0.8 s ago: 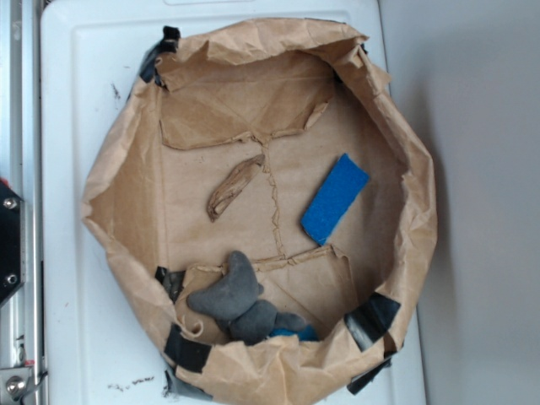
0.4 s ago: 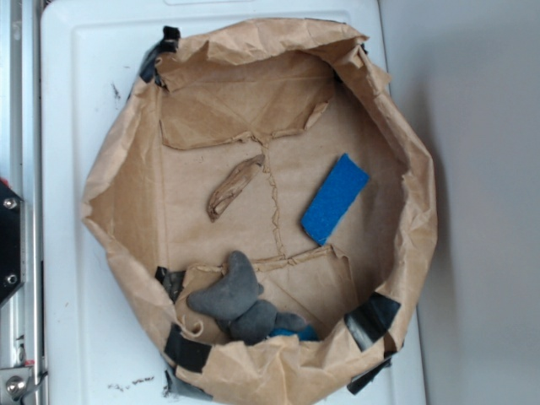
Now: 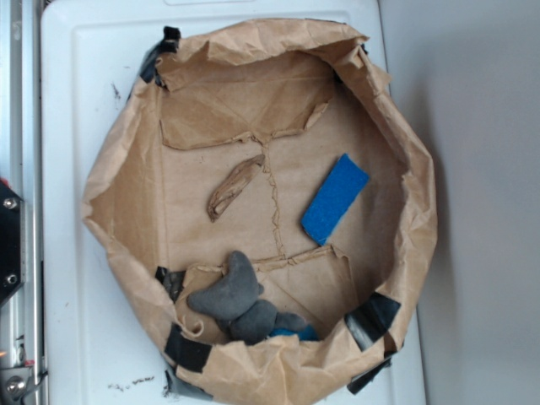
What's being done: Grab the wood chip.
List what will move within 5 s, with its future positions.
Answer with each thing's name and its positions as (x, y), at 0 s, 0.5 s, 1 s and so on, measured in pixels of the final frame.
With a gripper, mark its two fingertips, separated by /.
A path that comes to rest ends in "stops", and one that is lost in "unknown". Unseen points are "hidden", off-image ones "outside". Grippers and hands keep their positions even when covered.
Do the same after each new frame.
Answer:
brown wood chip: (235, 187) hidden hidden hidden hidden hidden hidden hidden (219, 222) (219, 222) hidden
blue rectangular sponge: (335, 199) (335, 199) (335, 199) (335, 199) (335, 199) (335, 199) (338, 192) (336, 188) stops
black robot gripper: outside outside (207, 156)/(207, 266) (235, 160)/(233, 243) (256, 169)/(253, 235) (281, 181)/(274, 237) (301, 194)/(293, 245) (256, 185)/(249, 249) (233, 158)/(235, 228) (219, 156)/(227, 227) (224, 181)/(221, 253)

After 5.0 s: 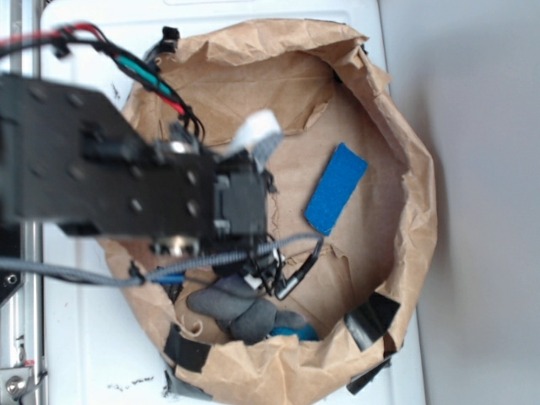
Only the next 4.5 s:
brown wood chip: hidden hidden hidden hidden hidden (236, 226) (236, 226) (240, 225) (245, 224) (255, 216)
gray plush toy: (241, 305) (234, 314) stops
black robot gripper: (224, 181)/(221, 253) (230, 216)/(220, 278) (231, 216)/(221, 275) (232, 201)/(225, 264) (231, 175)/(231, 248) (235, 169)/(243, 237) (245, 184)/(256, 245) (251, 197)/(261, 246) (253, 202)/(261, 237) (257, 197)/(265, 226)

